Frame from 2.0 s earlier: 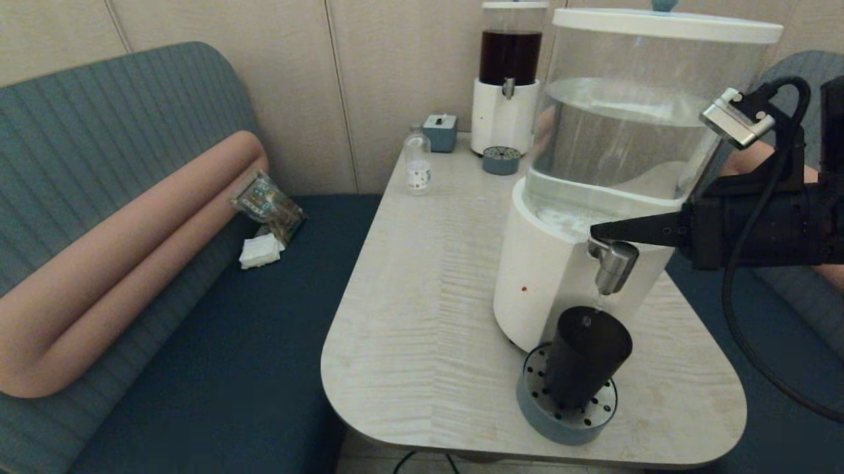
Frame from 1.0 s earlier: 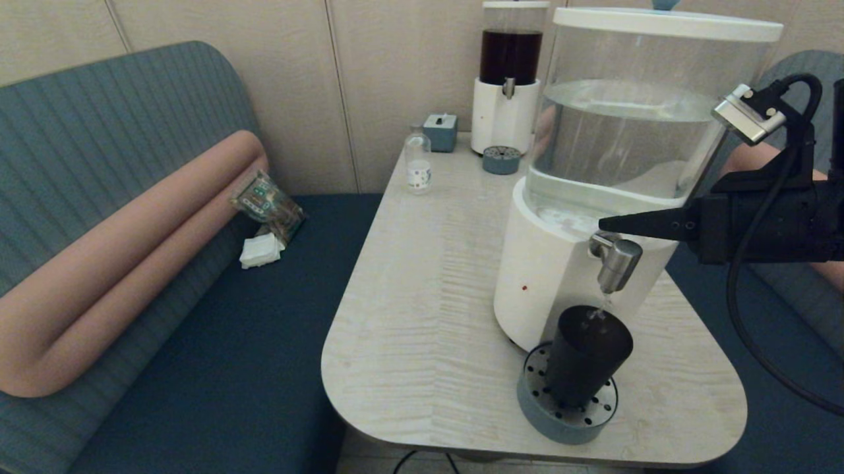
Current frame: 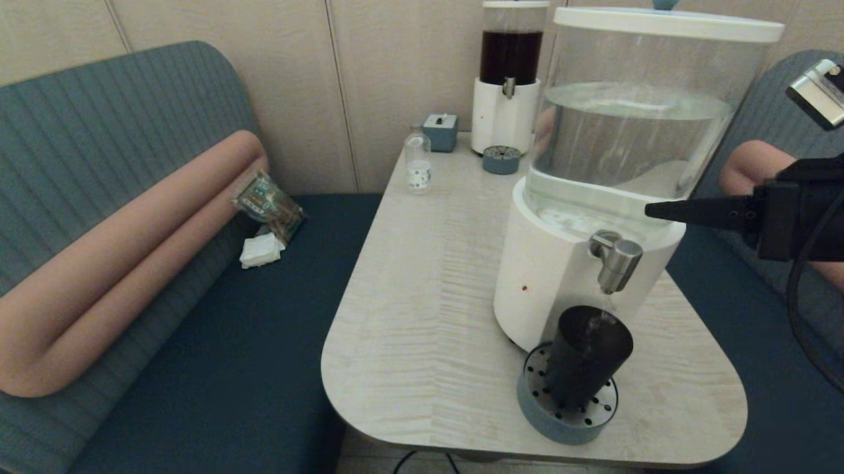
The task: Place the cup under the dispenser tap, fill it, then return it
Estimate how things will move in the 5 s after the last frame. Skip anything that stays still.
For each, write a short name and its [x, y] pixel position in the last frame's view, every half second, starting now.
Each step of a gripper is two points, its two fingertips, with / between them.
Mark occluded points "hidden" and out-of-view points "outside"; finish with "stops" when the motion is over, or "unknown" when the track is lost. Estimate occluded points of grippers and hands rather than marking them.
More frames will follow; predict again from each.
robot's left gripper: outside outside outside outside outside outside outside outside outside [159, 241]/[160, 241] [276, 222]/[277, 223]
robot's right gripper: [658, 210]/[659, 209] [741, 233]/[742, 232] outside outside outside outside outside outside stops

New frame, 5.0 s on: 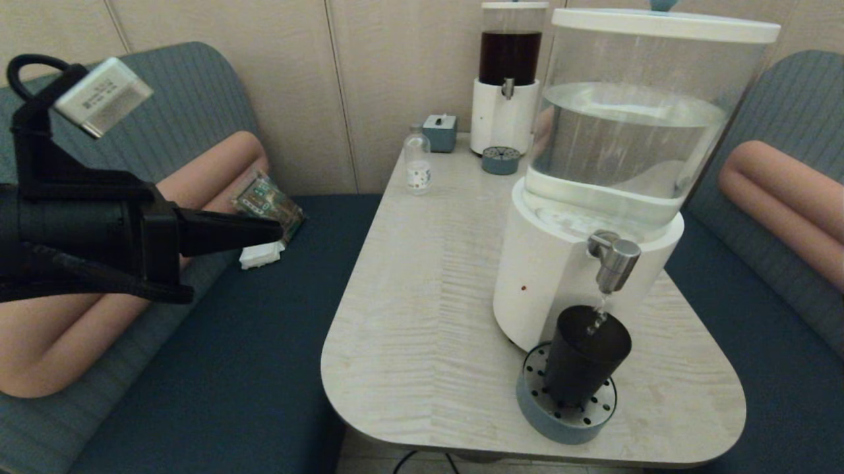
metal tap with lever: [615, 259] [615, 259] [615, 259] [615, 259] [615, 259] [615, 259] [615, 259] [619, 258] [622, 258] [642, 262] [647, 264]
robot's left gripper: [276, 222]/[277, 223] [356, 219]/[356, 221] [458, 226]/[458, 227] [506, 241]/[507, 242] [552, 254]/[553, 255] [579, 245]/[580, 246] [586, 247]/[587, 249] [595, 234]/[596, 236] [602, 232]/[603, 233] [624, 232]/[625, 233] [633, 240]/[634, 241]

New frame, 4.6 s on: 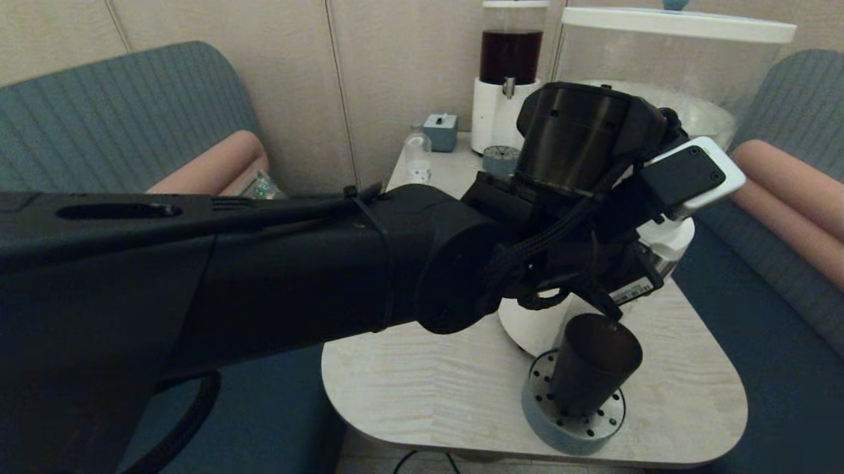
robot's left gripper: [629, 234]/[630, 235] [633, 241]/[634, 243] [619, 261]/[620, 262] [587, 258]/[588, 260] [599, 217]/[601, 218] [609, 232]/[610, 233] [620, 233]/[621, 234] [630, 229]/[631, 231] [643, 231]/[644, 233] [624, 198]/[625, 199] [568, 62]/[571, 63]

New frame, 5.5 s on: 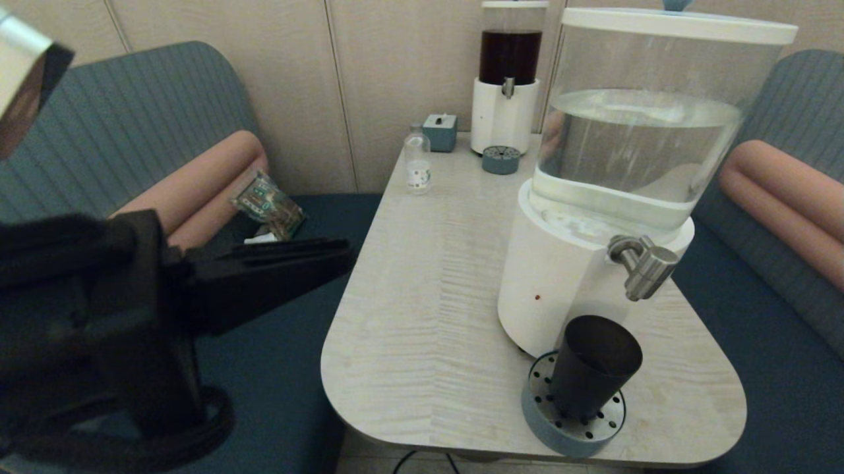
robot's left gripper: [344, 235]/[345, 236] [324, 333]/[324, 335] [433, 301]/[435, 302] [469, 353]/[470, 354] [484, 379]/[485, 381] [504, 380]/[505, 382] [515, 359]/[542, 397] [552, 353]/[602, 412] [549, 357]/[606, 424] [550, 344]/[610, 409] [555, 339]/[616, 402]

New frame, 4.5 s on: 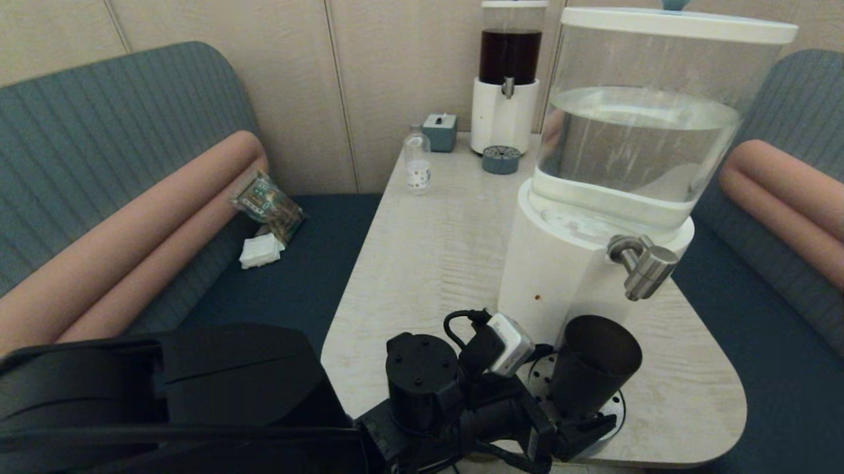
black cup: [596, 366] [595, 366] [593, 366] [591, 362] [589, 359] [587, 358] [582, 356] [553, 341] [487, 305] [434, 263] [404, 246]
robot's left gripper: [549, 345]/[609, 410] [555, 339]/[616, 403] [560, 334]/[621, 394] [561, 332]/[622, 390] [564, 330]/[625, 386] [573, 336]/[610, 370] [571, 339]/[607, 372] [545, 329]/[581, 362] [480, 286]/[511, 310] [431, 250]/[459, 266] [394, 232]/[419, 242]

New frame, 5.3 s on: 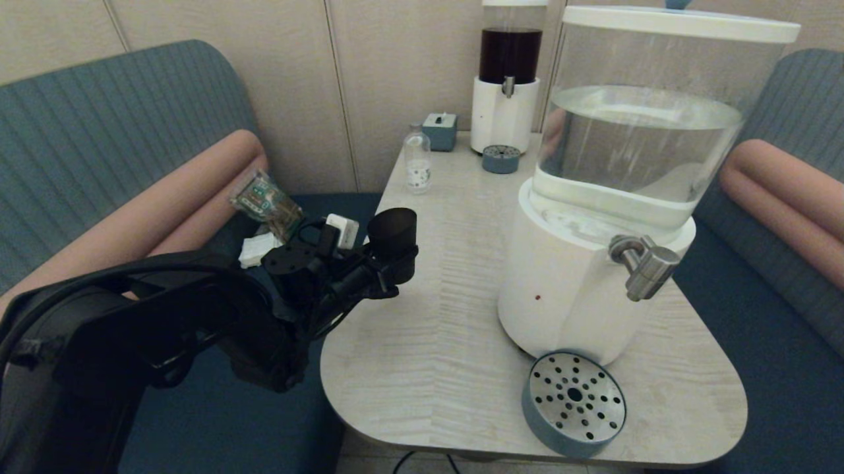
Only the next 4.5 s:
black cup: [393, 245] [392, 250] [393, 255] [394, 258] stops
robot's left gripper: [388, 235]/[412, 245] [387, 241]/[411, 250] [389, 246]/[412, 255] [390, 250]/[413, 258] [390, 253]/[413, 262] [389, 253]/[412, 261] [386, 251]/[416, 262] [381, 258]/[417, 271] [369, 274]/[409, 289] [343, 282]/[389, 300]

